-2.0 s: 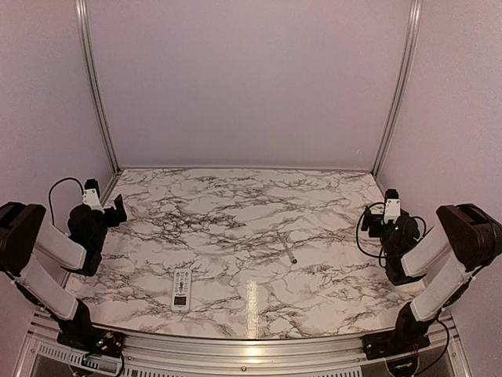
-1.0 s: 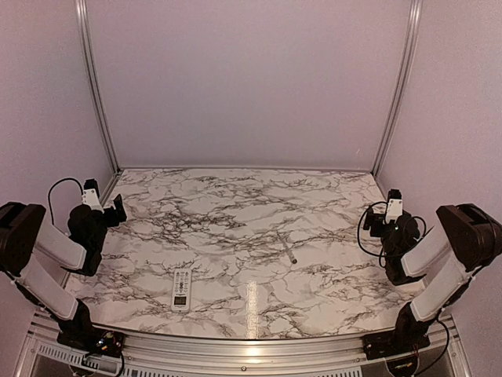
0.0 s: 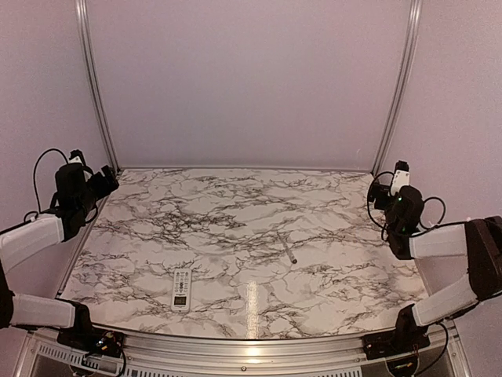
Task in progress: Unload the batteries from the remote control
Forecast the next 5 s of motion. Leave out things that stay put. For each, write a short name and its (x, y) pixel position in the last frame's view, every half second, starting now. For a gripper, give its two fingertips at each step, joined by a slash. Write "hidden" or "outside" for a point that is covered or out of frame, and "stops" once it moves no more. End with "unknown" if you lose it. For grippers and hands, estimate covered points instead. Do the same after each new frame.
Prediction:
white remote control: (181, 289) (181, 289) (181, 289) (181, 289) hidden hidden hidden hidden hidden (242, 243) (250, 221)
robot's left gripper: (89, 184)/(113, 170) (126, 216)/(150, 208) (156, 248)/(179, 245) (171, 278)/(196, 279) (175, 292)/(202, 295) (171, 297)/(197, 300) (178, 297)/(200, 300) (186, 293)/(204, 296) (199, 281)/(217, 287) (228, 251)/(244, 259) (239, 229)/(251, 236)
robot's right gripper: (376, 180)/(404, 186) (368, 177)/(391, 188) (363, 188)/(386, 201) (372, 185)/(395, 199) (372, 187)/(396, 200) (372, 188)/(395, 201) (371, 188)/(395, 202) (369, 190)/(392, 203) (361, 192)/(384, 203) (333, 193)/(355, 200) (316, 198)/(332, 199)

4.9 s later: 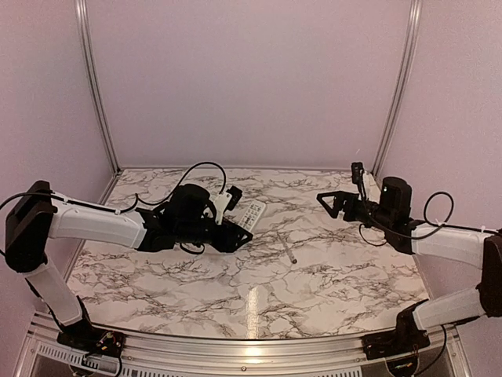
white remote control: (248, 221) (265, 224) (267, 232) (268, 234) (270, 233) (275, 219) (277, 214) (270, 210) (264, 210) (262, 209) (259, 213)
robot's left gripper: (239, 230)/(251, 237) (257, 233)/(263, 240) (261, 241)/(262, 248) (264, 244)/(264, 249) (267, 238)/(267, 247) (259, 221)/(266, 234) (216, 198)/(235, 220) (217, 206)/(231, 235) (234, 205)/(243, 228) (244, 205)/(250, 223) (251, 205)/(256, 220)
robot's right gripper: (317, 197)/(333, 198) (285, 217)/(291, 206) (279, 221)/(279, 209) (272, 227)/(270, 221) (270, 225)/(270, 220) (275, 210)/(277, 208) (279, 203)/(283, 206) (274, 198)/(277, 204) (270, 199)/(268, 208) (270, 196)/(267, 205) (268, 201)/(265, 211)

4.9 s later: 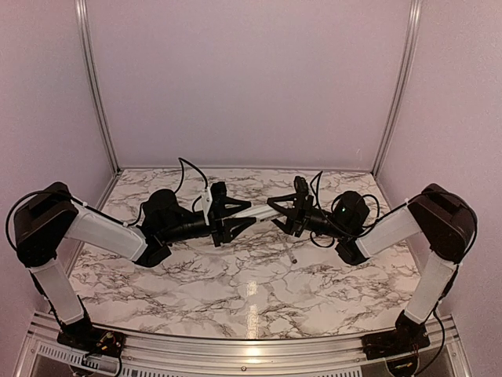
white remote control: (259, 213) (260, 212) (261, 211) (257, 213) (240, 216) (227, 216) (223, 215) (225, 219) (231, 223) (221, 224) (227, 225)
robot's left gripper: (250, 205)/(255, 220) (251, 209)/(256, 224) (255, 211)/(257, 218) (252, 215)/(254, 222) (241, 220)/(244, 225) (222, 216)/(226, 218) (218, 217)/(221, 218) (218, 216)/(221, 216) (219, 224)/(221, 223) (212, 227)/(214, 225) (212, 229)/(214, 227)
robot's right gripper: (268, 201)/(265, 211) (268, 201)/(265, 211) (269, 200)/(266, 211) (267, 203)/(265, 213) (271, 197)/(274, 206) (286, 192)/(299, 197) (292, 195)/(307, 200) (291, 197)/(305, 197) (254, 213)/(271, 206) (244, 223)/(260, 215) (241, 221)/(258, 215)

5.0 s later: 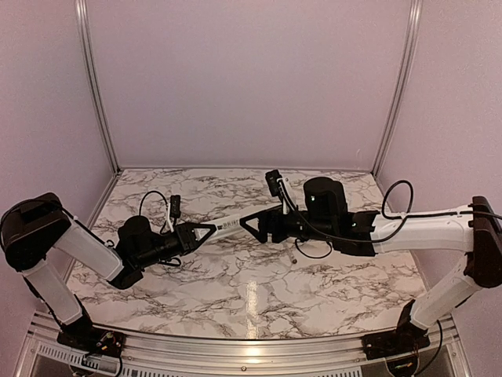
robot's right gripper: (240, 222)/(257, 216) (228, 224)/(244, 220) (224, 223)/(240, 219) (223, 220)/(238, 217) (218, 220)/(235, 216) stops

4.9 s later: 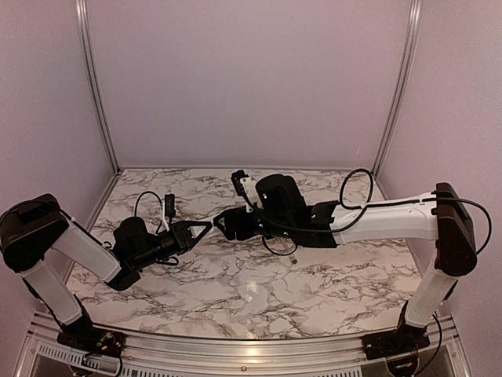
white remote control: (224, 224) (223, 224) (221, 225) (220, 228) (219, 230) (217, 231) (215, 231) (214, 231) (215, 232) stops
robot's left gripper: (209, 227)/(211, 225) (209, 227)/(211, 225) (207, 229)/(209, 227) (207, 232)/(208, 230) (207, 234)/(209, 232) (204, 234)/(206, 233) (203, 234)/(204, 233) (202, 233)/(204, 232) (202, 236)/(203, 235) stops
robot's right gripper: (215, 221)/(235, 215) (213, 222)/(233, 216) (213, 223)/(233, 218) (216, 224)/(233, 221) (217, 226)/(233, 223) (216, 226)/(231, 224) (214, 226)/(227, 223) (212, 228)/(224, 224) (212, 233)/(222, 228) (220, 233)/(228, 229) (220, 233)/(227, 229)

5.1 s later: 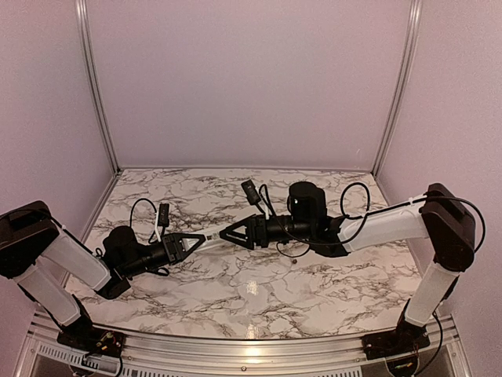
white remote control: (216, 236) (214, 234) (212, 233) (204, 230) (206, 228) (206, 228) (203, 228) (204, 230) (205, 231) stops
robot's left gripper: (203, 239)/(204, 238) (202, 238)/(203, 237) (202, 238)/(203, 237) (198, 232)/(200, 231) (198, 232)/(199, 231) (197, 233)/(199, 231) (192, 233)/(194, 232) (192, 234)/(194, 232) (194, 236)/(196, 235) stops
robot's right gripper: (221, 234)/(227, 231) (223, 231)/(231, 228) (217, 228)/(227, 224) (212, 231)/(224, 226) (212, 226)/(224, 221) (209, 227)/(223, 222) (201, 228)/(216, 224) (203, 228)/(215, 225) (207, 229)/(217, 227) (210, 230)/(218, 229) (211, 230)/(219, 230)

